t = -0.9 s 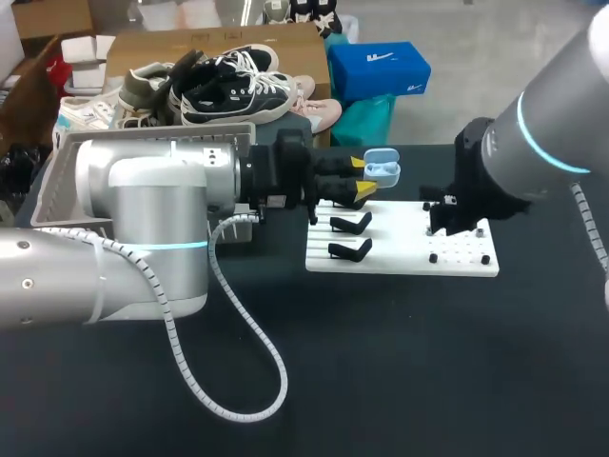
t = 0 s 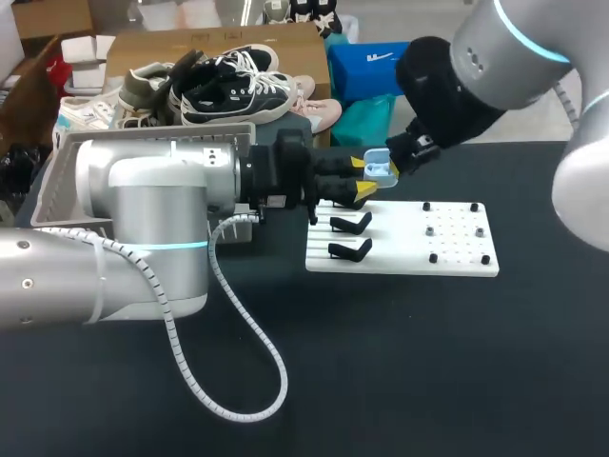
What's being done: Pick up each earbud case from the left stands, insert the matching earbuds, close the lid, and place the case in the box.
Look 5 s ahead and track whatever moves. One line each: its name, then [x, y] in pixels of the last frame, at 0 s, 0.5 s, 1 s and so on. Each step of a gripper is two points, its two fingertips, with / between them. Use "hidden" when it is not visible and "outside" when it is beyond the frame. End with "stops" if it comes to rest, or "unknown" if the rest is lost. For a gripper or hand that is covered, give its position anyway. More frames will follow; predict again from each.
light blue earbud: [391, 175] [373, 163] [371, 163] [373, 169] stops
robot's right gripper: [398, 172]/[407, 169] [378, 156]/[386, 152] [375, 156]/[382, 152] [375, 162]/[382, 158] [374, 163]/[381, 159] [376, 163]/[384, 158] [375, 165]/[383, 161] [374, 167]/[381, 163] [371, 167]/[382, 160] [375, 139]/[390, 132] [373, 132]/[390, 127]

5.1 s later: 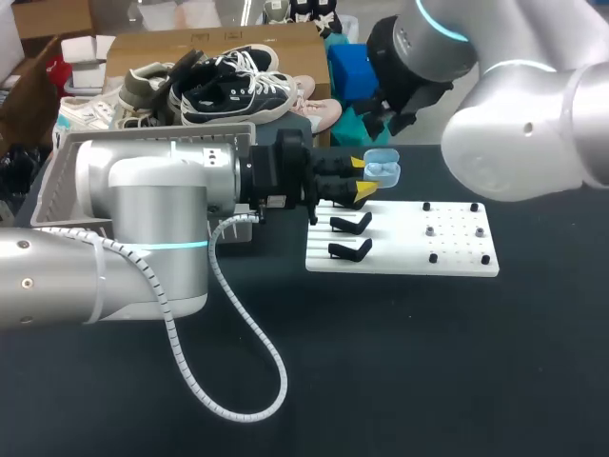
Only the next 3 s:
light blue earbud case: [382, 169] [383, 170] [382, 172] [340, 170] [270, 164] [227, 170] [224, 193]
robot's left gripper: [372, 170]/[375, 184] [372, 171]/[375, 184] [372, 170]/[375, 184] [365, 165]/[368, 179] [269, 157]/[273, 170] [198, 167]/[204, 180] [207, 179]/[213, 190]
robot's right gripper: [374, 135]/[390, 130] [378, 146]/[395, 141] [384, 151]/[401, 147] [407, 155]/[426, 153] [424, 177]/[444, 176] [419, 193]/[438, 192] [417, 197]/[435, 196]

